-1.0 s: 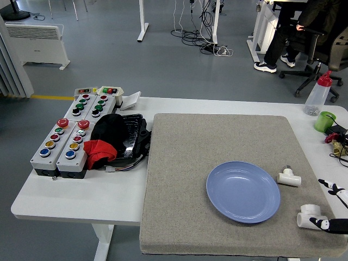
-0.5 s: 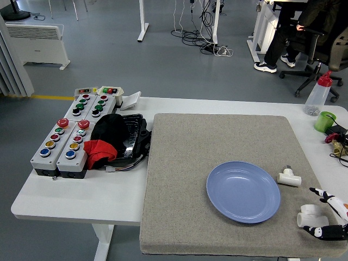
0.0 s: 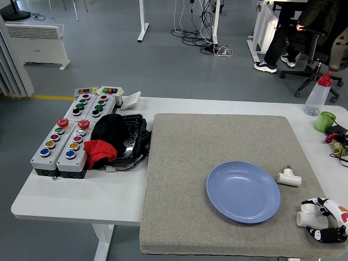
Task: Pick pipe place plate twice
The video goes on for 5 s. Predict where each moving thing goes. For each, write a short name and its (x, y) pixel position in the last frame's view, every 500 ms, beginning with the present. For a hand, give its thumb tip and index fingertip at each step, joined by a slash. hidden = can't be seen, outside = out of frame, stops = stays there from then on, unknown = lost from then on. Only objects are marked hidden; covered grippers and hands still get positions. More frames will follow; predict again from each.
large white pipe tee: (312, 216) (309, 208) (277, 174) (253, 179) (247, 177) stops
white pipe tee with metal fitting: (289, 177) (289, 177) (289, 177) (289, 177) (289, 177) (289, 177) (289, 177) (289, 177) (292, 174) (287, 168) (257, 163)
black and white robot hand: (307, 228)/(302, 203) (304, 218)/(300, 194) (270, 184)/(267, 160) (252, 189)/(248, 163) (261, 185)/(264, 147) (289, 181)/(293, 149) (288, 184)/(286, 158) (288, 186)/(282, 167) (290, 183)/(284, 168) (285, 176)/(279, 163) (256, 173)/(248, 158)

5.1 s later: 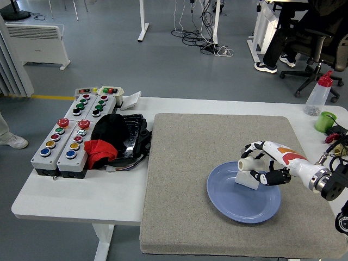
white pipe tee with metal fitting: (251, 162) (237, 191) (237, 200) stops
black and white robot hand: (251, 172)/(241, 157) (239, 200)/(225, 183) (239, 205)/(222, 176) (247, 167)/(242, 131) (283, 128)/(296, 95) outside outside outside outside outside outside

